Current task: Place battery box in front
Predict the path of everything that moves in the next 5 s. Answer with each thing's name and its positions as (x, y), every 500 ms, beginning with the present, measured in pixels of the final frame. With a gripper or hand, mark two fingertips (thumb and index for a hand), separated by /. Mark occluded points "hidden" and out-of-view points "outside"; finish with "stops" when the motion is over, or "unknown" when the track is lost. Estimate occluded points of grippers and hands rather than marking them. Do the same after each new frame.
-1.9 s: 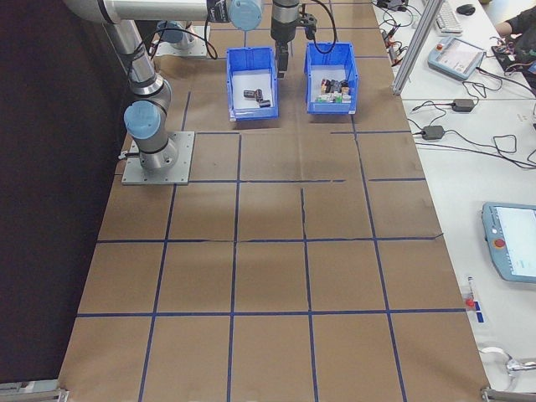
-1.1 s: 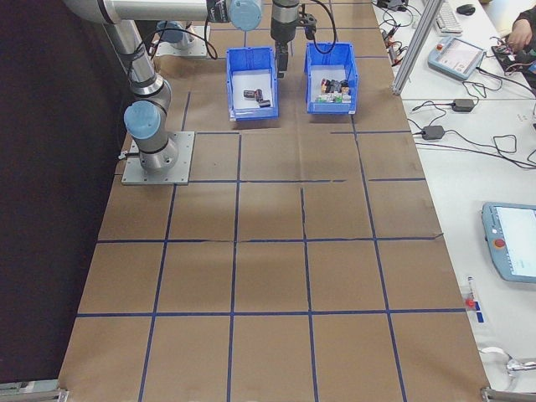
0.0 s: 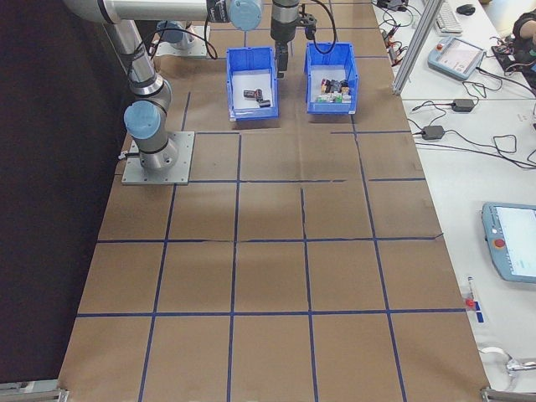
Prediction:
right gripper: (281, 78)/(281, 69) (288, 76)/(283, 64) (294, 73)/(285, 60) (300, 71)/(287, 56) (313, 57)/(295, 48) (326, 43)/(302, 41) (318, 42)/(293, 41) (316, 48)/(293, 49) (319, 57)/(296, 58) (321, 65)/(300, 67) (322, 60)/(306, 61)
left gripper: outside outside outside outside outside (228, 39)/(251, 39) (227, 47)/(250, 47) (225, 55)/(247, 55) (223, 63)/(244, 63) (221, 71)/(240, 71) (224, 69)/(238, 69)
person's hand: (523, 33)/(526, 28) outside outside outside outside (508, 49)/(513, 55) (506, 45)/(509, 50) stops

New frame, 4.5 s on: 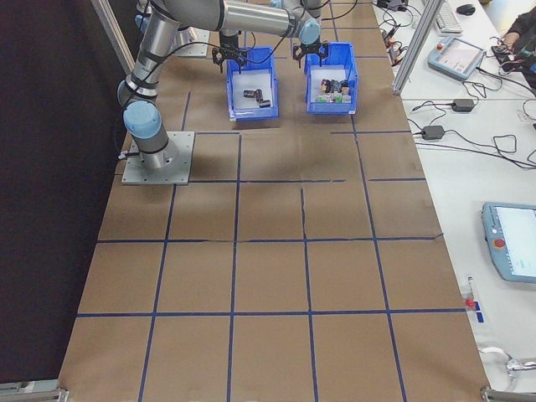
blue bin with dark batteries: (252, 83) (253, 81) (253, 80) (254, 78) (266, 68) (278, 58) (295, 52) (326, 56) (331, 62) (334, 69) (336, 74)
blue bin with colourful buttons: (331, 78) (336, 73) (341, 68) (347, 64) (350, 80) (354, 97) (353, 116) (339, 141) (326, 144) (314, 145) (303, 145)
right gripper: (321, 65)/(300, 67) (322, 60)/(306, 61) (322, 55)/(313, 56) (323, 50)/(319, 50) (326, 65)/(321, 65) (328, 80)/(323, 80) (326, 98)/(321, 98) (311, 124)/(306, 124) (299, 127)/(294, 127) (287, 129)/(282, 129) (275, 130)/(270, 130)
left gripper: (221, 71)/(240, 71) (224, 69)/(238, 69) (226, 67)/(235, 67) (229, 65)/(233, 65) (242, 55)/(246, 55) (256, 45)/(260, 45) (274, 38)/(278, 38) (303, 37)/(307, 37) (307, 43)/(312, 43) (310, 51)/(315, 51) (311, 55)/(319, 55)

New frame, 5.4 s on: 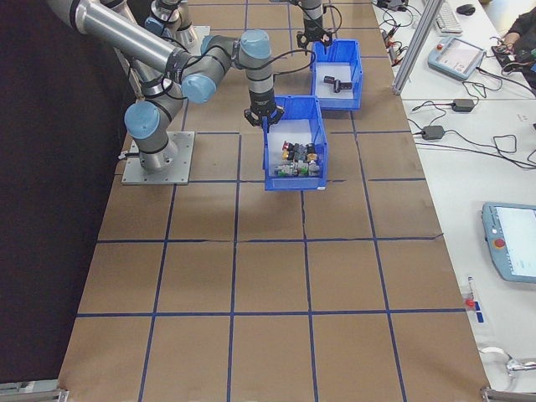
blue bin with colourful buttons: (295, 142) (287, 131) (279, 120) (268, 106) (260, 95) (260, 91) stops
right gripper: (267, 129)/(262, 129) (260, 118)/(255, 118) (253, 106)/(248, 106) (245, 92)/(240, 92) (238, 81)/(233, 81) (238, 77)/(234, 78) (241, 74)/(235, 75) (250, 74)/(236, 74) (259, 73)/(238, 74) (271, 77)/(254, 72) (285, 82)/(273, 69)
left gripper: (304, 53)/(327, 52) (300, 31)/(318, 35) (296, 11)/(311, 20) outside outside outside outside outside outside outside outside
person's hand: (505, 44)/(508, 49) (505, 44)/(508, 49) (505, 43)/(507, 48) (505, 41)/(504, 43) (504, 38)/(500, 37) (499, 32)/(493, 28) (497, 29)/(490, 23) (500, 34)/(494, 29) (504, 39)/(499, 35) stops

